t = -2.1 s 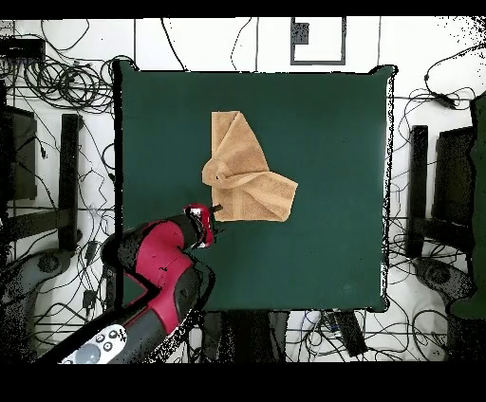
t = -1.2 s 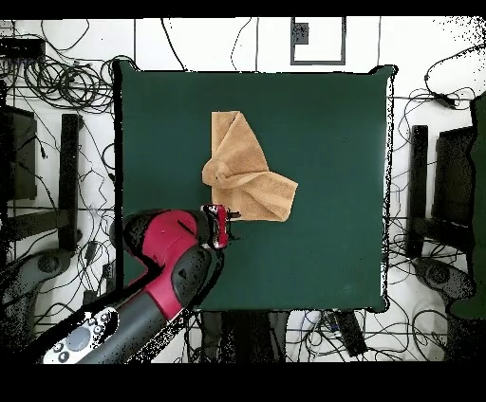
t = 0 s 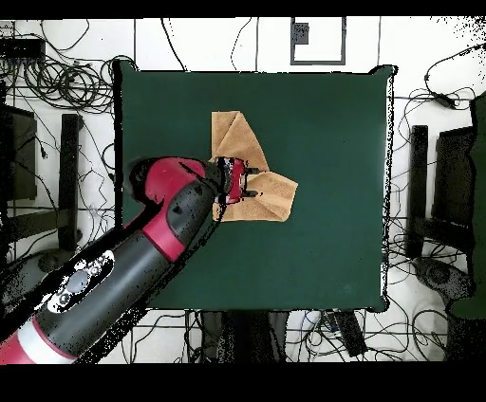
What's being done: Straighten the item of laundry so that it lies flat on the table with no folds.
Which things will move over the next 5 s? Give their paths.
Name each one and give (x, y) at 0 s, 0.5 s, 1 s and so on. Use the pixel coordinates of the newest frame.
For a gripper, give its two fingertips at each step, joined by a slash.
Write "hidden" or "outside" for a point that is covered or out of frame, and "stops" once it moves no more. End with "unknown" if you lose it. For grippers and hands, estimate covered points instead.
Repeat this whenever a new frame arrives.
gripper: (263, 174)/(261, 190) (252, 158)/(250, 175) (229, 141)/(225, 157) (215, 133)/(209, 148) (209, 131)/(204, 146) (216, 126)/(210, 141) (219, 127)/(215, 143) (212, 127)/(208, 142) (205, 135)/(201, 150) (205, 138)/(201, 153) (220, 139)/(215, 154)

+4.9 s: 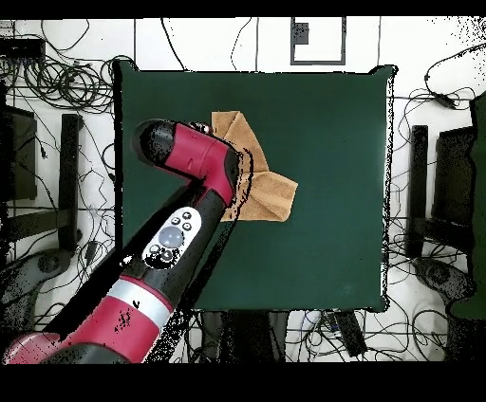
gripper: (213, 138)/(209, 153) (226, 139)/(222, 154) (227, 142)/(223, 157) (224, 140)/(221, 155) (222, 138)/(218, 152) (217, 136)/(214, 151) (224, 142)/(222, 156) stops

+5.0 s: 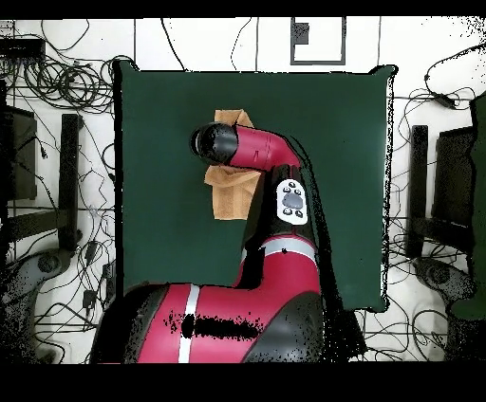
gripper: (224, 139)/(223, 153) (224, 139)/(223, 153) (224, 139)/(223, 153) (224, 139)/(223, 153) (225, 139)/(223, 153) (224, 141)/(222, 155) (212, 147)/(211, 161) (199, 151)/(198, 165) (199, 154)/(198, 168) (198, 154)/(197, 168) (195, 150)/(195, 165)

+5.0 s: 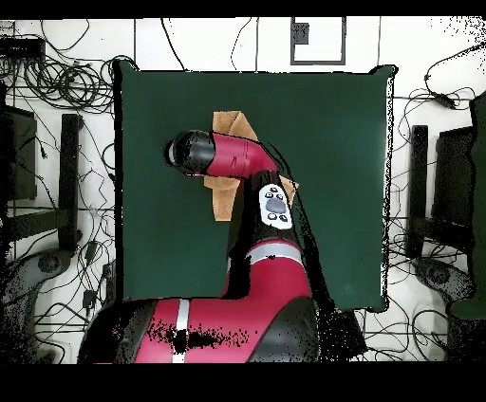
gripper: (195, 150)/(195, 165) (192, 144)/(191, 160) (191, 144)/(190, 159) (184, 150)/(184, 165) (192, 171)/(191, 186) (208, 187)/(206, 201) (206, 189)/(204, 204) (196, 195)/(194, 210) (201, 195)/(199, 210) (212, 195)/(210, 209) (224, 188)/(221, 203)

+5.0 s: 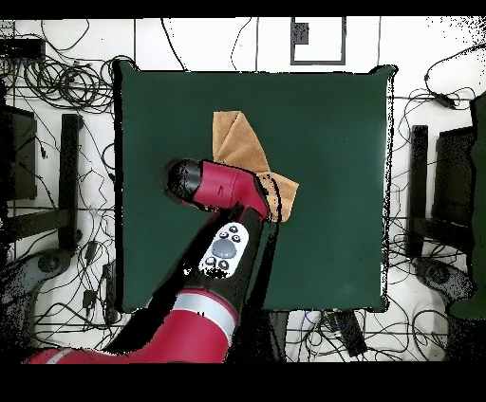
gripper: (223, 187)/(220, 201) (217, 176)/(212, 189) (215, 163)/(209, 177) (213, 158)/(207, 171) (214, 154)/(208, 168) (226, 149)/(219, 163) (255, 147)/(250, 161) (242, 149)/(240, 164) (228, 150)/(227, 165) (228, 148)/(228, 163) (228, 147)/(229, 161)

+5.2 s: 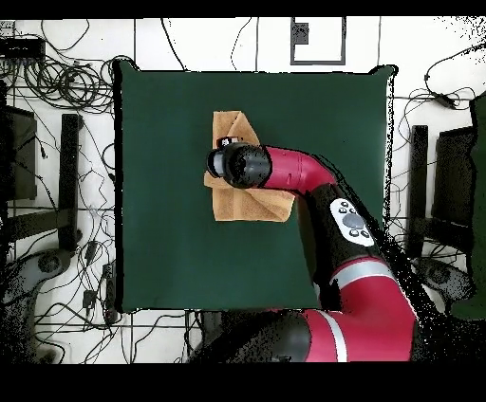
gripper: (227, 146)/(229, 161) (213, 162)/(217, 177) (197, 160)/(202, 175) (195, 158)/(200, 173) (208, 162)/(213, 176) (201, 168)/(206, 183) (190, 176)/(194, 190) (190, 184)/(192, 198) (203, 175)/(205, 189) (210, 173)/(211, 186) (210, 172)/(211, 186)

